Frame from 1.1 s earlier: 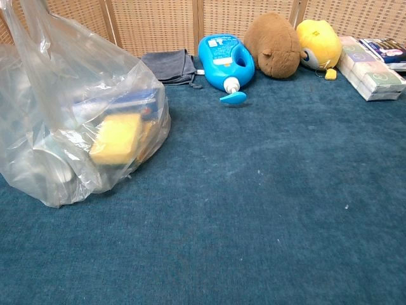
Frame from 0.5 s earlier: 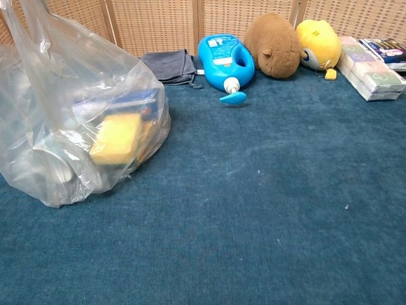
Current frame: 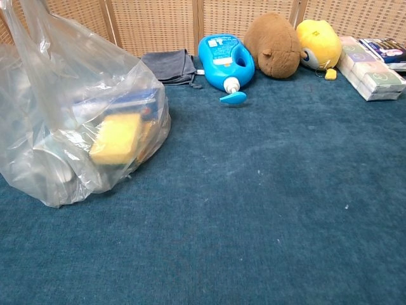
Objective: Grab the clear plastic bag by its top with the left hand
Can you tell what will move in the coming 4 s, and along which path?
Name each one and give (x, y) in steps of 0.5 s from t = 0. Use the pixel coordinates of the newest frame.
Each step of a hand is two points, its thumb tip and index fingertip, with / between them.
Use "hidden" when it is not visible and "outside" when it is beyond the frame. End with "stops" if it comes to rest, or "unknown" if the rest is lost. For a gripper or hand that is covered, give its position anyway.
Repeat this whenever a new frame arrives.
clear plastic bag: (73, 111) (73, 111) (73, 111) (73, 111) (73, 111) (73, 111) (75, 108) (80, 94) (84, 73)
yellow sponge: (117, 139) (117, 139) (117, 139) (117, 139) (117, 139) (117, 139) (117, 139) (116, 139) (122, 115)
blue box: (111, 108) (111, 108) (111, 108) (111, 108) (111, 108) (111, 108) (110, 108) (107, 107) (97, 88)
pale mug: (58, 159) (58, 159) (58, 159) (58, 159) (58, 159) (58, 159) (58, 159) (60, 154) (75, 128)
left robot hand: outside outside outside outside (13, 0)/(54, 11) (35, 0)/(80, 1) outside outside outside

